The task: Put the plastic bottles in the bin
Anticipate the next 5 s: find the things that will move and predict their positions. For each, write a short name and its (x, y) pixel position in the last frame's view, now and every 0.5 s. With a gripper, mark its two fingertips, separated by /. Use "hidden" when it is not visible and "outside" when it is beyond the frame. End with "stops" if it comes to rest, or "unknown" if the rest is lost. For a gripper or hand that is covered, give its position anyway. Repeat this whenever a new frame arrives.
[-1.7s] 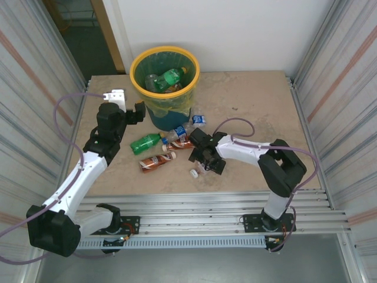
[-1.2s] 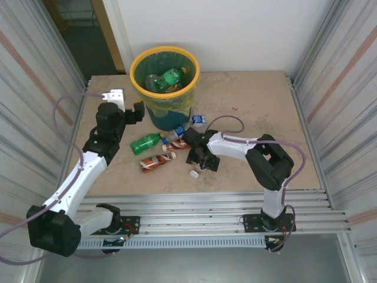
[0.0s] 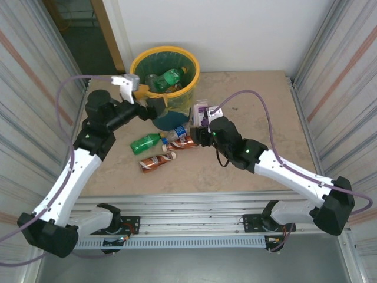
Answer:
clear bottle with purple label: (201, 119) (196, 115) (191, 111) (180, 93) (166, 65) (166, 62) (172, 70) (176, 75) stops
robot's left gripper: (149, 87)/(166, 96) (181, 98)/(190, 108) (188, 102)/(191, 106) (181, 95)/(185, 98) (153, 56)/(159, 57) (159, 56)/(164, 56) (166, 66)/(171, 65) (166, 66)/(176, 66) (155, 62)/(172, 64) (131, 81)/(152, 83) (122, 107)/(143, 107)
robot's right gripper: (194, 128)/(208, 124) (185, 122)/(199, 114) (183, 118)/(196, 110) (180, 120)/(201, 108) (192, 114)/(215, 106) (196, 114)/(219, 109) (199, 115)/(221, 112) (205, 116)/(227, 117) (202, 119)/(224, 123) (189, 130)/(209, 135) (182, 137)/(201, 142)

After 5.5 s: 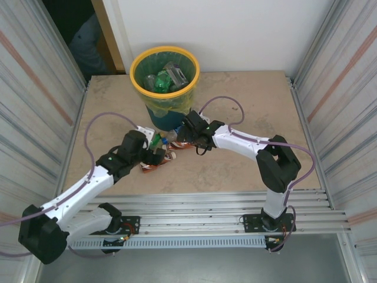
brown bottle with white cap: (157, 162) (157, 162) (158, 162) (164, 160) (169, 157) (175, 154) (174, 118) (167, 79) (161, 57) (161, 61) (158, 69)
robot's left gripper: (141, 143)/(161, 150) (144, 153)/(163, 161) (147, 157)/(165, 165) (153, 164)/(167, 170) (160, 168)/(169, 173) (172, 156)/(180, 162) (176, 123)/(185, 131) (161, 81)/(171, 86) (156, 61)/(166, 65) (155, 66)/(165, 71) (151, 67)/(164, 73)
robot's right gripper: (183, 136)/(202, 142) (185, 134)/(205, 140) (189, 134)/(209, 140) (191, 134)/(211, 140) (193, 135)/(213, 140) (206, 130)/(226, 137) (221, 129)/(241, 138) (227, 131)/(247, 140) stops

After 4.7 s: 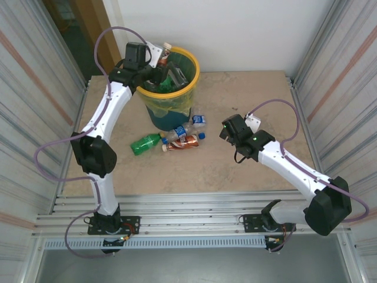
brown bottle with white cap: (161, 63) (156, 73) (152, 77) stops
clear bottle with blue label: (199, 122) (199, 122) (199, 122) (199, 122) (199, 122) (199, 122) (199, 122) (200, 122) (203, 122) (206, 123) (209, 124)
robot's left gripper: (154, 66)/(164, 71) (150, 66)/(165, 73) (149, 66)/(164, 72) (136, 66)/(158, 75) (110, 95)/(136, 99) (105, 114)/(130, 114) stops
robot's right gripper: (229, 131)/(249, 141) (229, 131)/(249, 141) (229, 131)/(249, 141) (229, 132)/(249, 142) (219, 126)/(239, 133) (207, 118)/(226, 121) (198, 117)/(216, 120) (194, 117)/(211, 119) (195, 120)/(209, 122) (200, 124)/(214, 126) (203, 125)/(213, 126)

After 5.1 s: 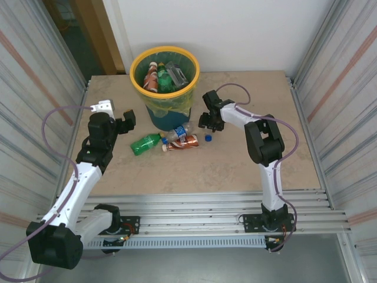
clear bottle with blue label: (209, 124) (218, 126) (213, 119) (205, 115) (195, 113) (186, 111) (177, 100) (170, 80) (164, 64) (166, 68) (170, 71)
robot's left gripper: (105, 115)/(128, 111) (106, 115)/(128, 111) (115, 112)/(136, 111) (133, 101)/(153, 104) (167, 97)/(182, 104) (179, 99)/(186, 102) (180, 96)/(185, 99) (164, 66)/(171, 68) (152, 52)/(159, 51) (158, 59)/(163, 57) (154, 60)/(163, 58)
robot's right gripper: (203, 126)/(214, 127) (213, 127)/(224, 129) (213, 117)/(224, 118) (193, 116)/(205, 112) (182, 115)/(194, 109) (178, 114)/(189, 107) (175, 115)/(195, 103) (206, 112)/(229, 107) (217, 112)/(240, 114) (217, 116)/(240, 119) (219, 117)/(241, 122)

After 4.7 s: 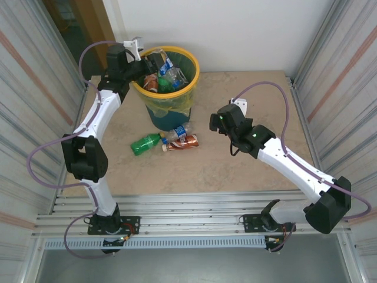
clear bottle with blue label: (167, 68) (173, 75) (175, 77) stops
brown bottle with white cap: (181, 143) (181, 143) (181, 143) (181, 143) (181, 143) (181, 143) (182, 144) (186, 146) (194, 148) (196, 148) (199, 149)
robot's left gripper: (158, 60)/(164, 58) (150, 60)/(160, 57) (131, 54)/(147, 52) (110, 85)/(131, 83) (104, 104)/(126, 99) (105, 105)/(126, 101) (107, 105)/(128, 101) stops
robot's right gripper: (217, 118)/(240, 120) (219, 117)/(241, 122) (212, 121)/(234, 125) (194, 135)/(214, 140) (181, 145)/(200, 152) (178, 142)/(196, 151) (177, 139)/(194, 148) (181, 142)/(195, 148) (188, 146)/(199, 150) (190, 147)/(200, 149) (193, 149)/(206, 151)

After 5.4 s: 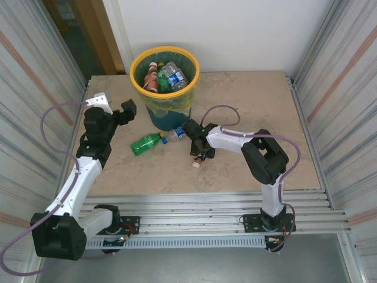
brown bottle with white cap: (202, 150) (199, 144) (194, 135) (188, 126) (182, 116) (174, 101) (164, 81) (154, 62) (153, 60) (152, 62) (155, 69)
robot's left gripper: (109, 106)/(130, 101) (112, 106)/(132, 101) (128, 94)/(146, 94) (161, 95)/(172, 101) (175, 100)/(181, 108) (179, 102)/(183, 108) (169, 82)/(174, 86) (149, 54)/(156, 54) (148, 54)/(155, 54) (147, 54)/(155, 56) (149, 62)/(162, 65)
robot's right gripper: (197, 152)/(207, 153) (196, 148)/(206, 148) (185, 129)/(196, 127) (177, 119)/(187, 114) (173, 119)/(183, 112) (170, 116)/(180, 109) (173, 115)/(193, 104) (192, 110)/(215, 105) (198, 110)/(221, 107) stops

